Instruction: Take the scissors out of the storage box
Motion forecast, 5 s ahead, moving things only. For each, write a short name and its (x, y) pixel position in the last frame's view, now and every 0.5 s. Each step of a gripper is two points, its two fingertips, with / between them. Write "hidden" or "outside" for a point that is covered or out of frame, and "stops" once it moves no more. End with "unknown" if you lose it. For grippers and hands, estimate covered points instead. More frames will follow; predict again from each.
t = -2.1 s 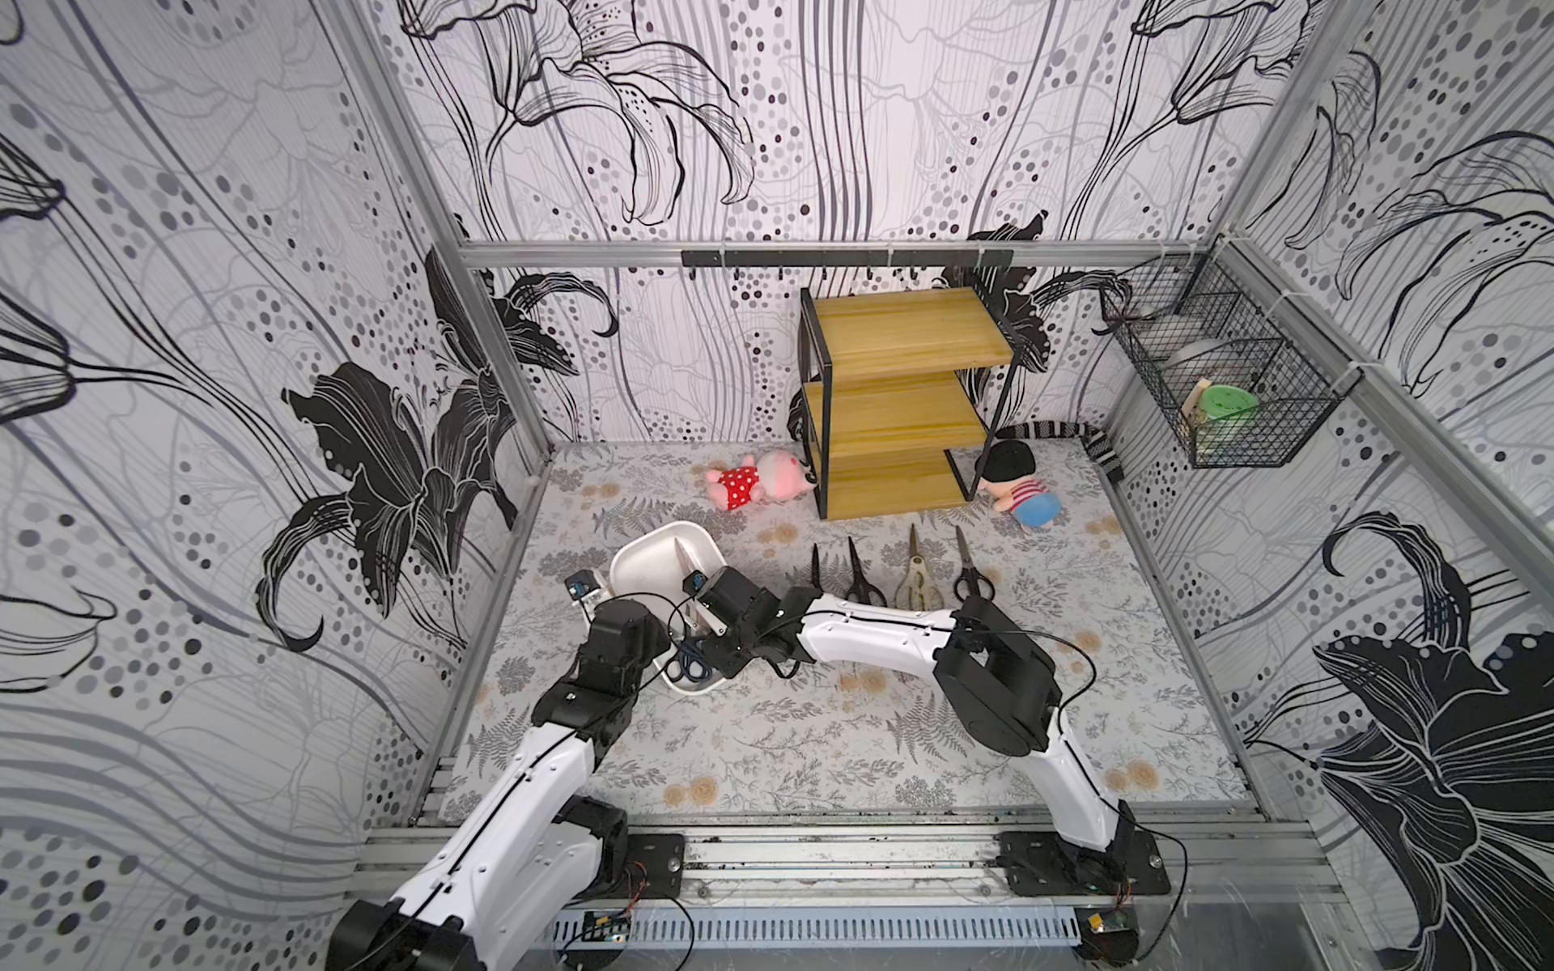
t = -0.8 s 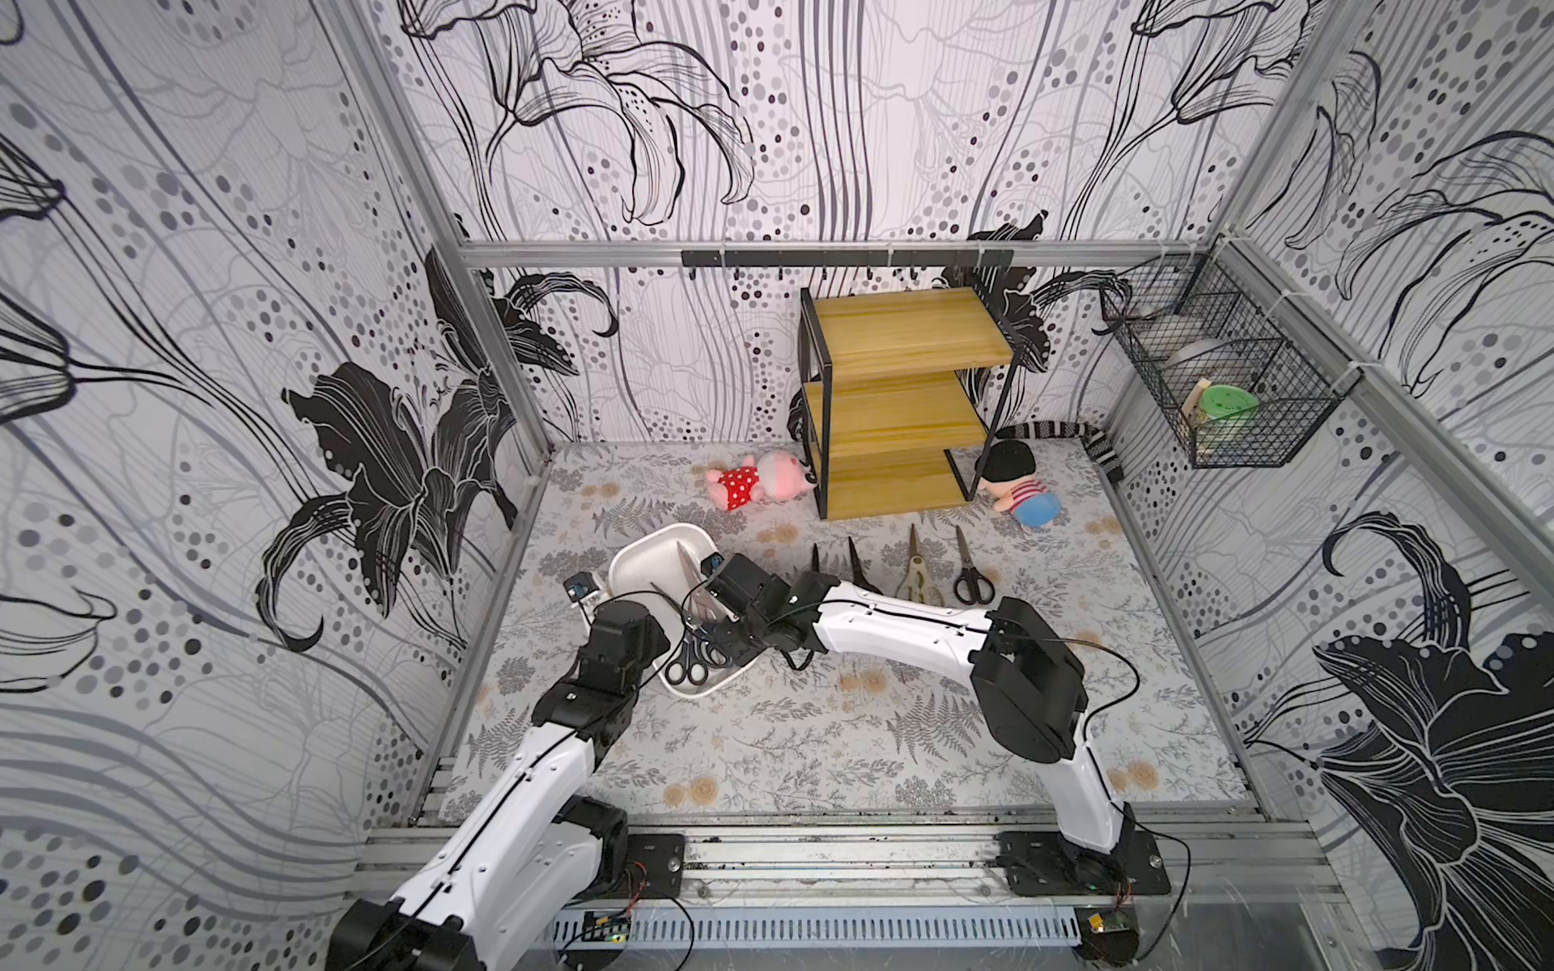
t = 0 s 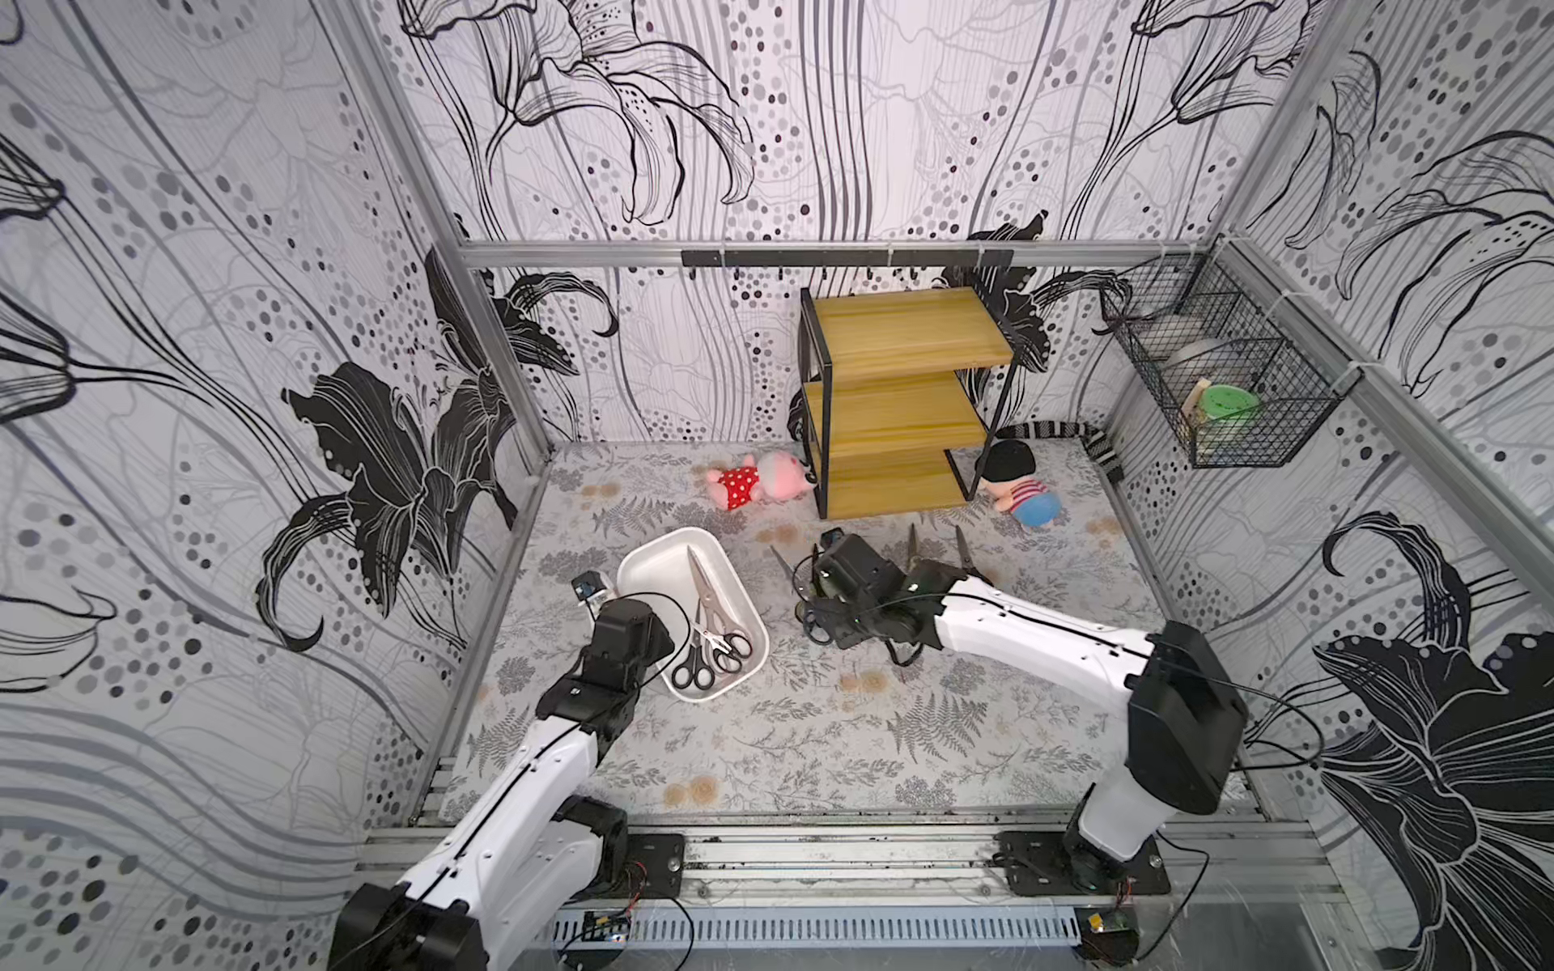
white storage box: (692, 614) (712, 593) (722, 575) (723, 576) (717, 587) (706, 606) (696, 613) stops
blue-handled scissors: (806, 600) (921, 639) (979, 669) (997, 680) (1000, 685) (1000, 685) (1000, 685) hidden hidden hidden hidden
small black-handled scissors: (726, 638) (743, 620) (751, 604) (751, 606) (744, 617) (736, 632) (727, 638) hidden hidden hidden hidden
large pink scissors: (716, 612) (738, 588) (749, 570) (749, 571) (743, 582) (729, 602) (718, 610) stops
medium black scissors: (694, 655) (711, 635) (719, 618) (718, 619) (713, 630) (704, 648) (696, 657) stops
robot's left gripper: (640, 620)/(643, 619) (663, 588)/(666, 586) (671, 573)/(674, 572) (671, 572)/(675, 571) (666, 580)/(669, 578) (651, 615)/(655, 613) (642, 619)/(646, 617) stops
robot's right gripper: (842, 615)/(844, 614) (949, 670)/(951, 669) (1015, 697)/(1018, 698) (1023, 708)/(1025, 708) (1013, 704)/(1034, 704) (892, 586)/(911, 585) (720, 614)/(734, 606) (715, 644)/(729, 633) (722, 661)/(737, 647) stops

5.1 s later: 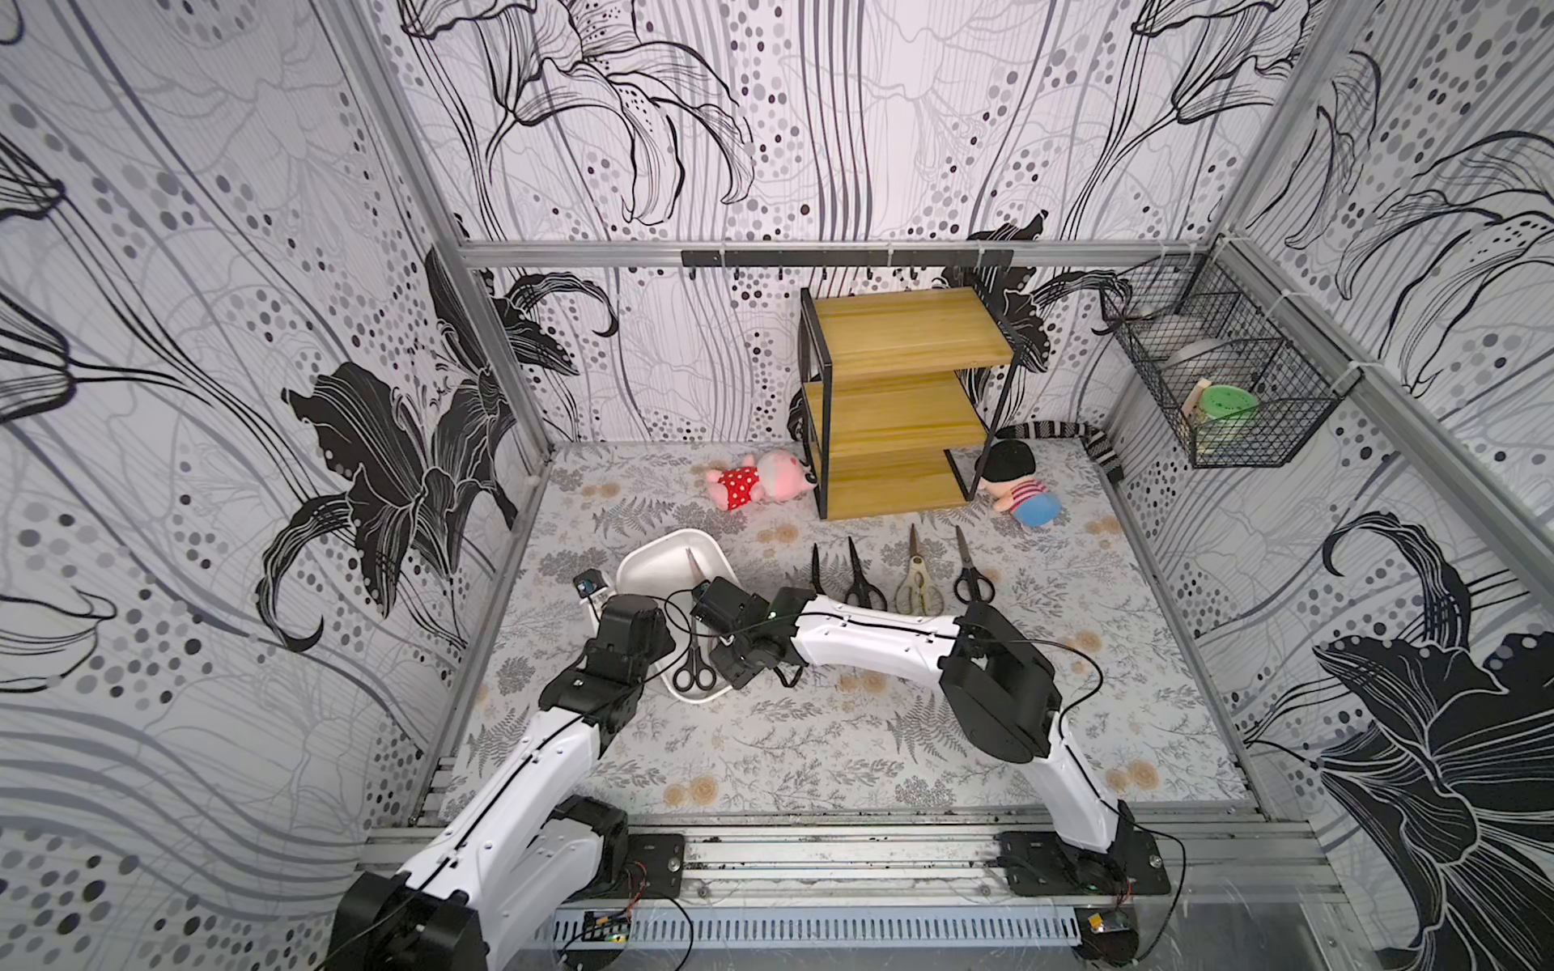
robot's right gripper: (733, 659)/(740, 653) (733, 649)/(737, 646) (746, 649)/(750, 646) (773, 644)/(777, 641) (875, 679)/(880, 677) (935, 699)/(940, 699) (936, 702)/(940, 702) (934, 702)/(943, 702) (932, 702)/(949, 702) (925, 648)/(942, 648) (840, 590)/(855, 586)

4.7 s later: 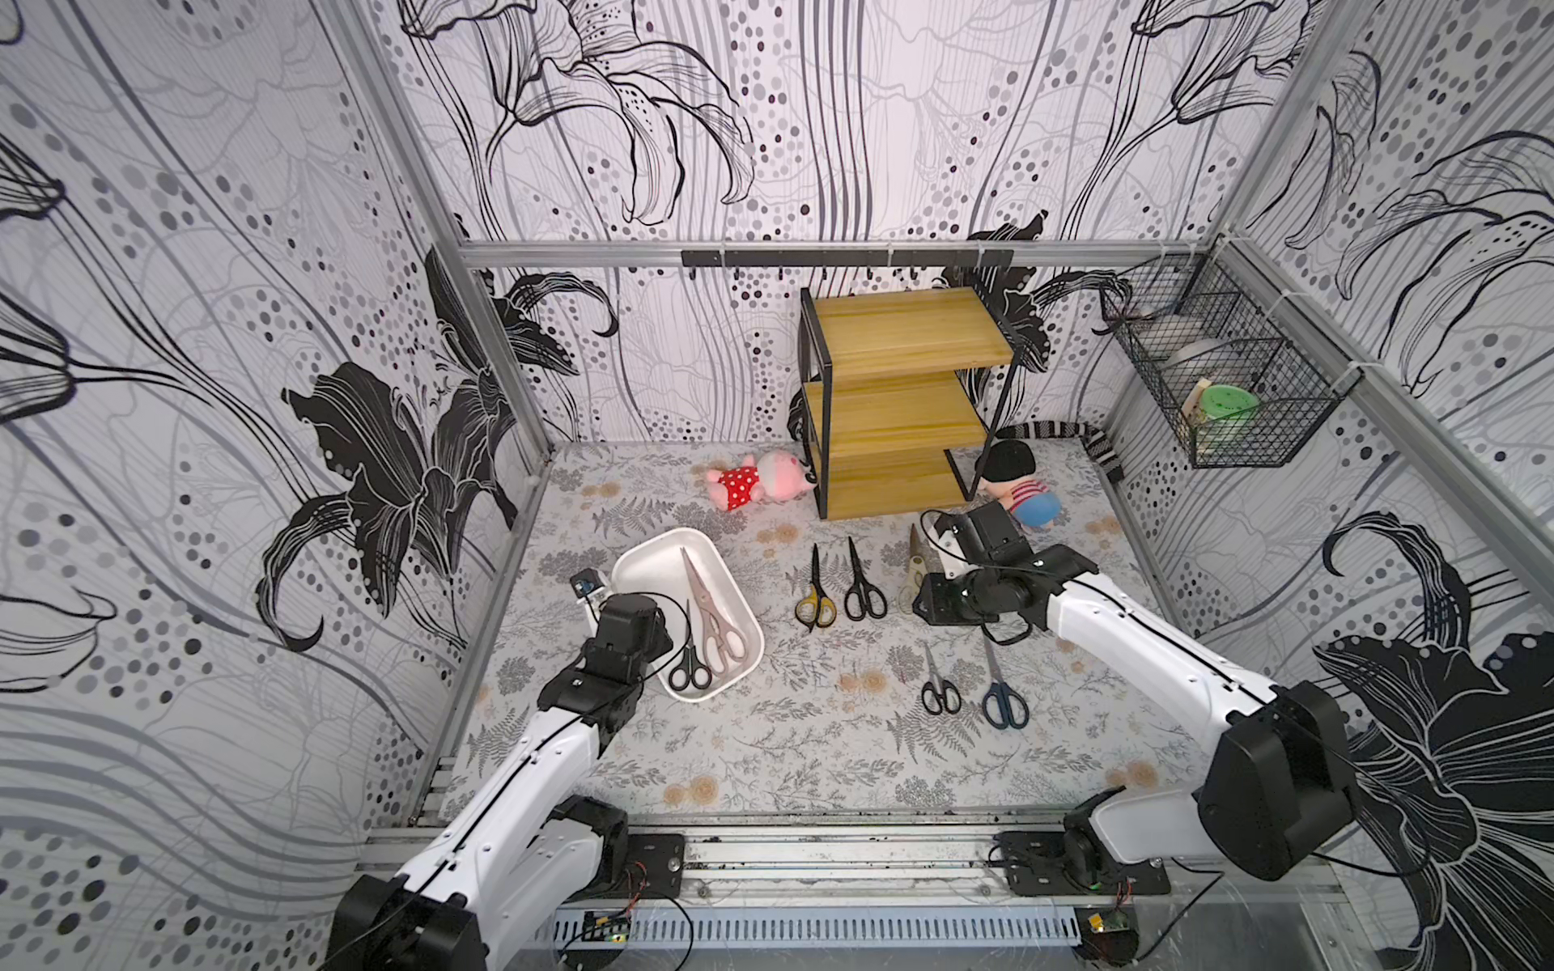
large pink scissors: (714, 614) (712, 614) (711, 614) (709, 614) (707, 612) (702, 610) (697, 604) (713, 594) (787, 590) (867, 654) (883, 693)
robot's right gripper: (912, 610)/(929, 610) (776, 605)/(790, 599) (697, 643)/(710, 635) (703, 652)/(715, 646) (703, 650)/(712, 646) (703, 642)/(706, 641) (701, 640)/(703, 639) (700, 626)/(702, 625) (781, 623)/(783, 623) (860, 704)/(863, 704) (870, 745)/(873, 745)

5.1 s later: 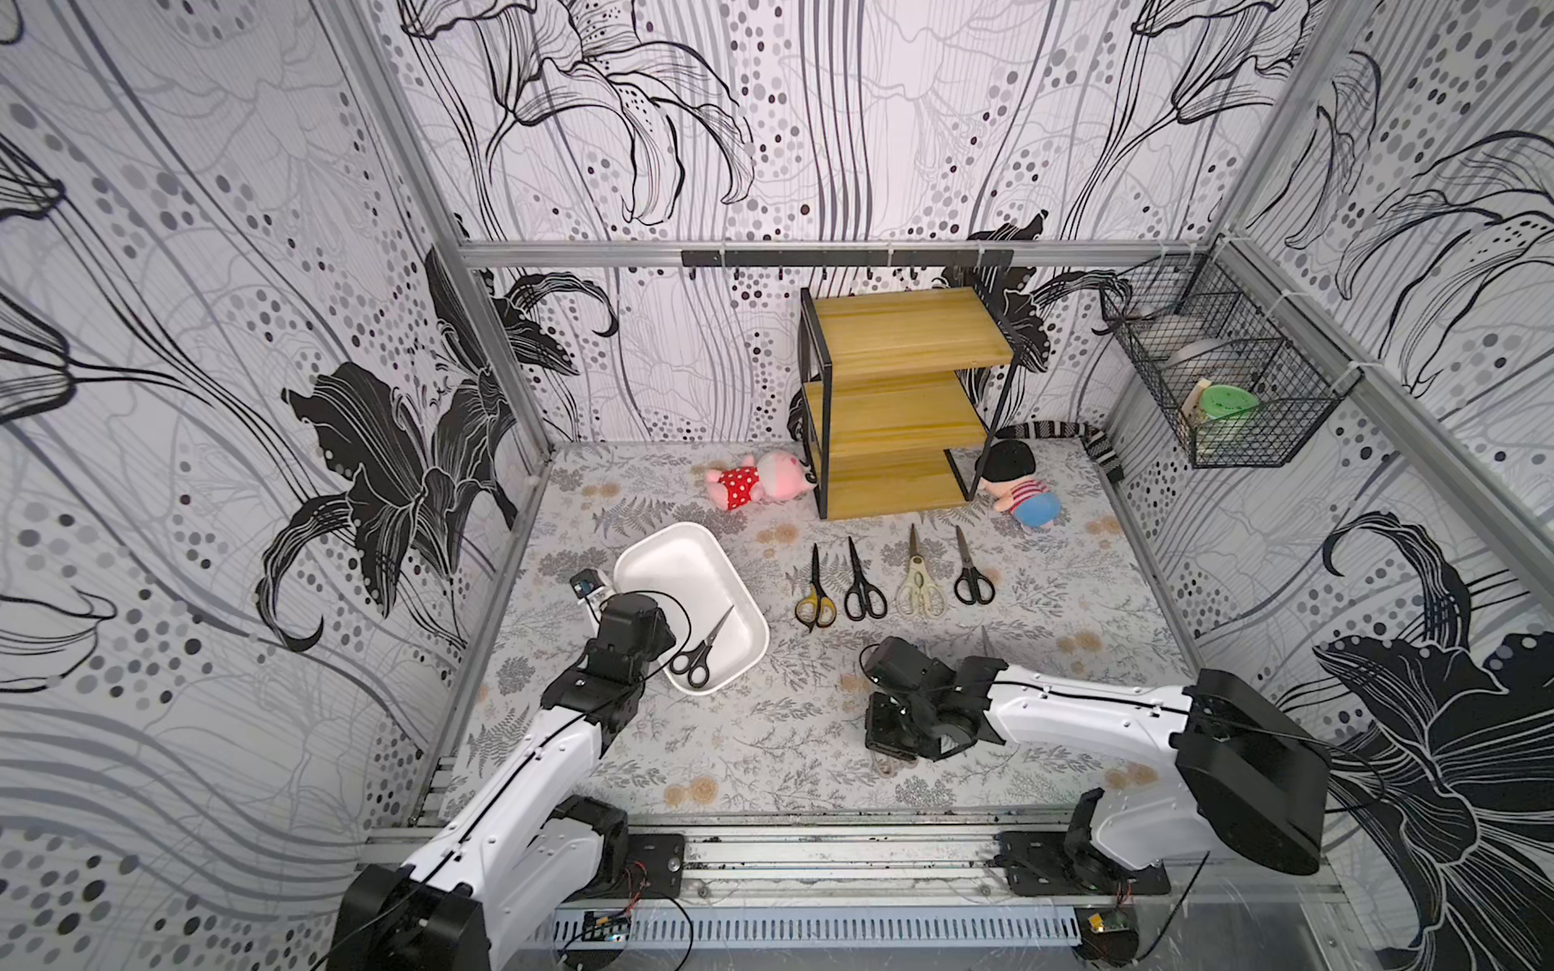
robot's right gripper: (869, 748)/(871, 748) (855, 730)/(858, 731) (851, 715)/(866, 718) (763, 632)/(775, 631) (711, 663)/(725, 657) (697, 667)/(715, 660) (699, 664)/(715, 657) (696, 650)/(711, 643) (709, 633)/(712, 632) (706, 630)/(710, 628) (708, 621)/(715, 618)

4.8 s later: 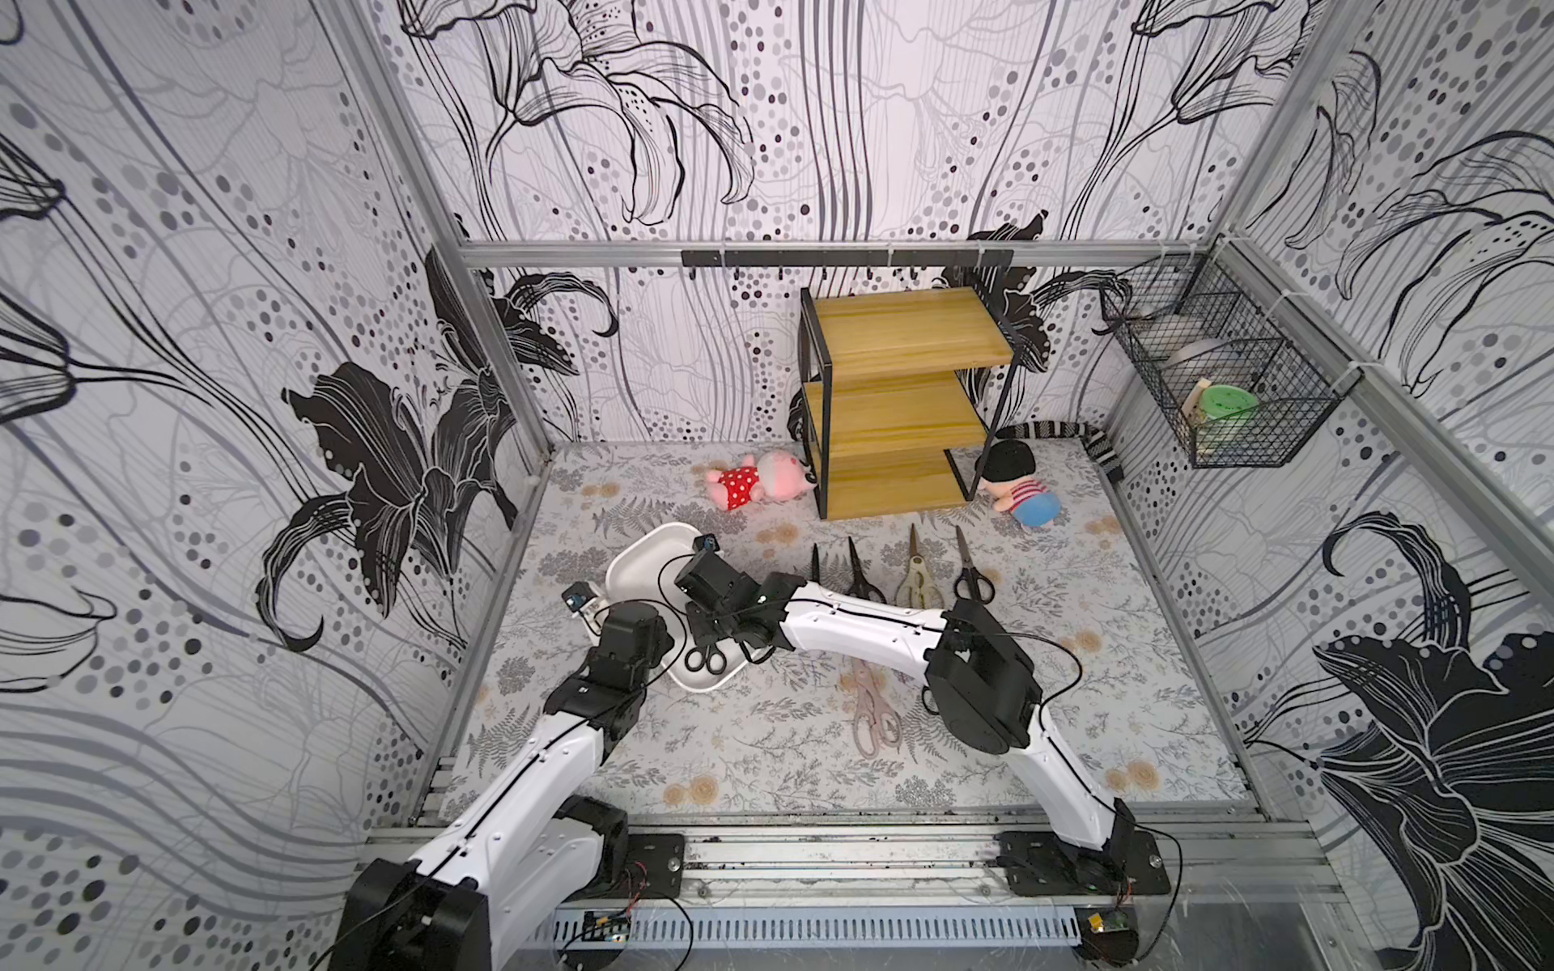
medium black scissors: (704, 638) (702, 647) (702, 648) (704, 650) (704, 644) (707, 639) (719, 641) (723, 643) (728, 634) (793, 682) (810, 706)
robot's right gripper: (704, 613)/(711, 611) (707, 644)/(717, 640) (706, 655)/(724, 646) (704, 668)/(721, 658) (711, 651)/(722, 647) (714, 640)/(718, 638) (728, 642)/(731, 641) (730, 647)/(732, 645) (719, 631)/(721, 630) (799, 688)/(802, 686) (821, 746)/(824, 744)

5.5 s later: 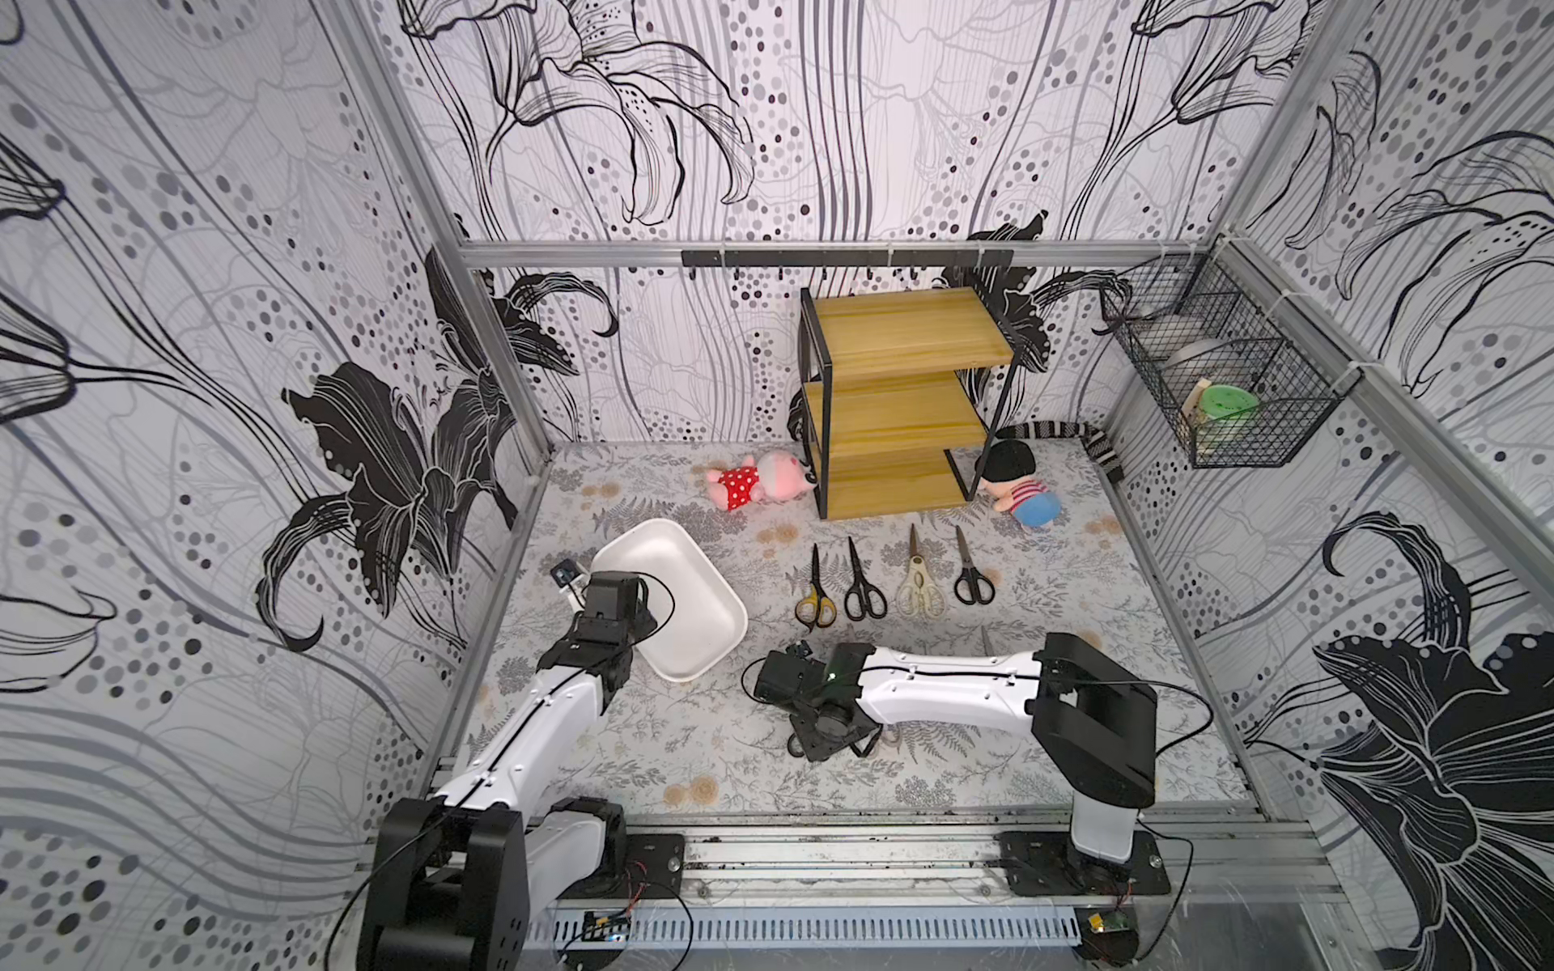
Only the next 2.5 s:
white storage box: (668, 600) (675, 614) (693, 606) stops
robot's left gripper: (616, 615)/(619, 612) (620, 628)/(623, 626) (637, 619)/(640, 616) (617, 616)/(666, 583) (586, 609)/(645, 588) (596, 586)/(654, 572)
robot's right gripper: (820, 741)/(837, 731) (916, 607)/(949, 607) (1034, 615)/(1076, 621) (1036, 599)/(1077, 606) (1017, 587)/(1071, 591) (1014, 579)/(1072, 582)

